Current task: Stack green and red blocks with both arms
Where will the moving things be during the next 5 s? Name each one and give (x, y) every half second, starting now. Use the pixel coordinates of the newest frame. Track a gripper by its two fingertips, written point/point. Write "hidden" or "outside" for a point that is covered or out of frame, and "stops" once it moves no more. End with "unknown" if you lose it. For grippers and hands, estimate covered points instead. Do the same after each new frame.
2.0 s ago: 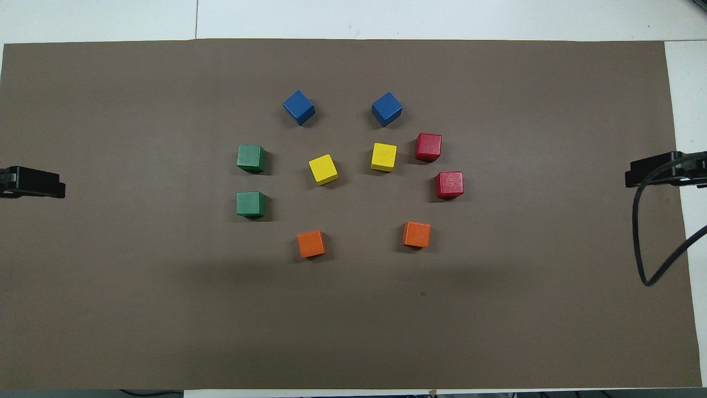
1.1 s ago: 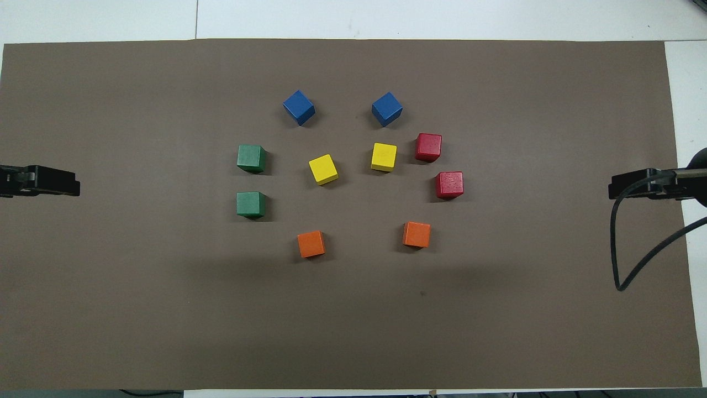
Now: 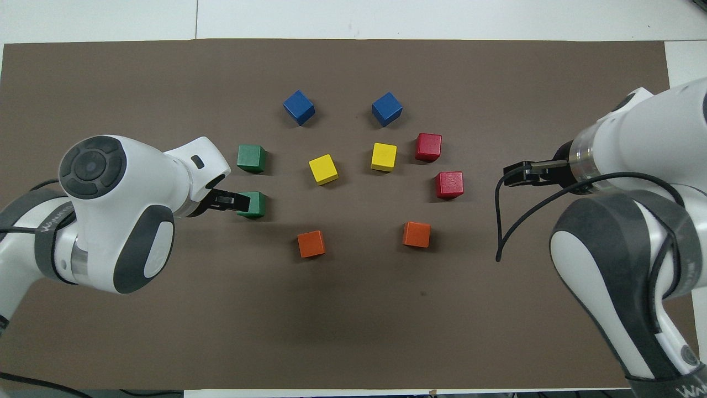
green block: (251, 205) (251, 205) (251, 205) (251, 205) (253, 207) (212, 192) (93, 205) (71, 217) (86, 214) stops
red block: (450, 185) (450, 185) (450, 185) (450, 185) (450, 185) (450, 185) (451, 185) (505, 169) (560, 171) (563, 180) (556, 184)
robot's left gripper: (239, 202)/(195, 197) (254, 200)/(213, 196) (265, 199)/(226, 196) (273, 201)/(236, 199) (265, 204)/(243, 203) (225, 187)/(201, 189) (103, 196)/(79, 198) (86, 213)/(62, 216) (101, 211)/(79, 212) (104, 211)/(78, 211) (88, 193)/(48, 189)
robot's right gripper: (565, 178)/(513, 179) (513, 177)/(468, 177) (493, 175)/(451, 172) (480, 174)/(439, 171) (476, 172)/(436, 169) (472, 175)/(433, 172) (463, 181)/(437, 179) (515, 164)/(491, 166) (588, 165)/(564, 166) (572, 173)/(549, 176) (568, 179)/(545, 182)

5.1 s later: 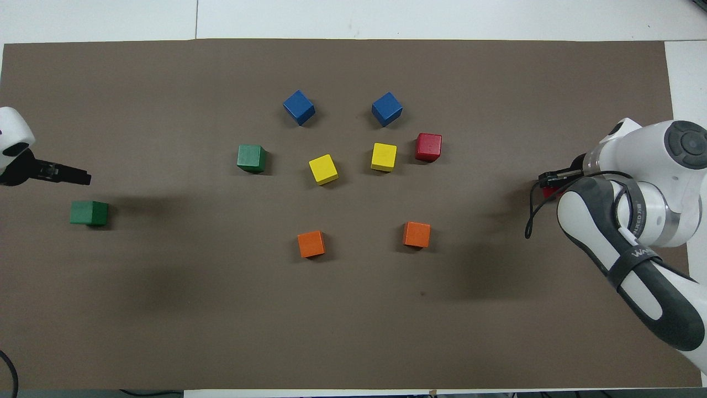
green block: (251, 158) (251, 158) (251, 158) (251, 158) (251, 158) (248, 158) (213, 154) (111, 161) (57, 195) (63, 208) (65, 208)
robot's left gripper: (85, 180)/(43, 174) (174, 136)/(128, 133) (233, 137)/(193, 133) (258, 146)/(220, 139) (264, 156)/(228, 149) (261, 153)/(240, 150) (242, 144)/(220, 142) (117, 152)/(92, 148) (74, 193)/(51, 190) (76, 206)/(53, 204) (80, 203)/(56, 203)
robot's right gripper: (567, 179)/(544, 182) (563, 179)/(542, 182) (571, 179)/(538, 182) (613, 166)/(568, 171) (557, 137)/(509, 137) (480, 131)/(439, 126) (463, 121)/(422, 114) (455, 122)/(415, 113) (443, 137)/(405, 131) (445, 145)/(409, 138) (450, 146)/(428, 142)

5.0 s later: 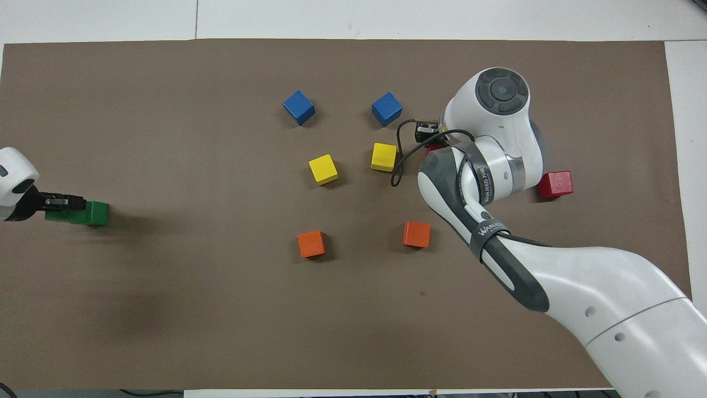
red block: (437, 143) (526, 143) (572, 165) (577, 172) (574, 175) (571, 176) stops
robot's left gripper: (80, 203)/(56, 203) (84, 202)/(60, 203) (85, 203)/(60, 203) (89, 194)/(47, 193) (51, 169)/(2, 169) (32, 159)/outside (25, 185)/outside (18, 188)/outside stops
robot's right gripper: (452, 146)/(430, 141) (544, 140)/(516, 141) (588, 159)/(562, 161) (589, 169)/(565, 171) (585, 171)/(561, 173) (581, 172)/(557, 174) (579, 174)/(555, 177) (576, 176)/(553, 178) (576, 177)/(552, 179) (576, 177)/(552, 179) (588, 174)/(547, 179)

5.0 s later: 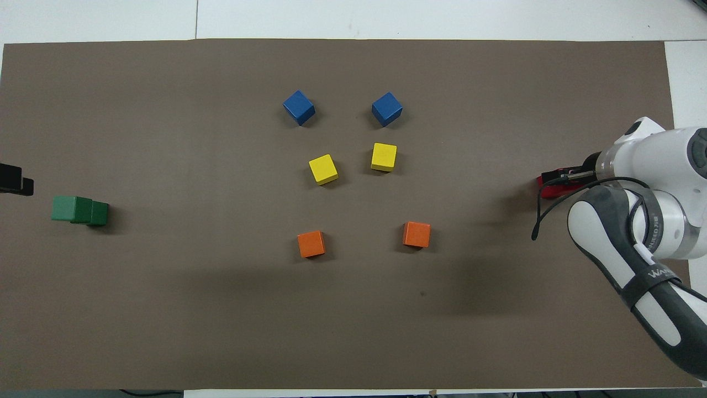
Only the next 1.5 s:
robot's right gripper: (588, 174)/(547, 178) (620, 165)/(573, 171) (682, 188)/(622, 196) (680, 181)/(620, 189)

